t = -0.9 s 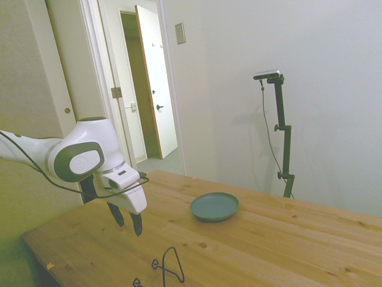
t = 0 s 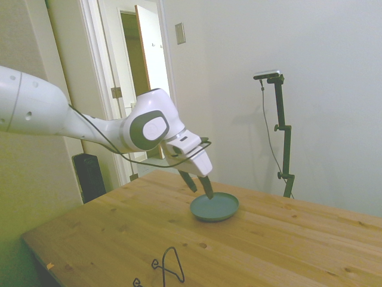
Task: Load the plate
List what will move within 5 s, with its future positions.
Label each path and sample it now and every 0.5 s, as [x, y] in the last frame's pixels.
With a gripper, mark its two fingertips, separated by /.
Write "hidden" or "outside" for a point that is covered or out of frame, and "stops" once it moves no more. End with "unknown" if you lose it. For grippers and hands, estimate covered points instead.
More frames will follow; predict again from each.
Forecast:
green plate: [214, 207] [214, 207] [214, 207] [214, 207] [214, 207] [214, 207] [214, 207] [213, 206] [212, 206] [211, 205] [205, 199]
gripper: [208, 196]/[194, 190] [217, 198]/[203, 191] [232, 204]/[217, 196] [240, 210]/[224, 201] [242, 219]/[227, 206] [234, 220]/[220, 207] [231, 221]/[218, 207] [228, 218]/[220, 210] [226, 216]/[223, 213] [225, 213]/[225, 213] [221, 199]/[221, 199]

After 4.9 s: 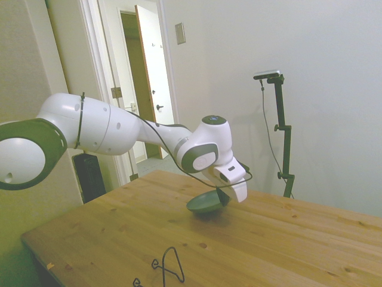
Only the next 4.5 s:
green plate: [208, 202] [193, 188] [171, 182] [154, 196] [153, 209] [149, 220] [153, 238] [155, 249] [159, 257] [155, 260]
gripper: [224, 203]/[224, 203] [209, 178]/[209, 178] [185, 174]/[185, 174] [168, 185]/[168, 185] [165, 193]/[165, 193] [157, 193]/[157, 193] [160, 208]/[160, 208] [161, 218]/[161, 218] [161, 220]/[161, 220] [161, 212]/[156, 218]

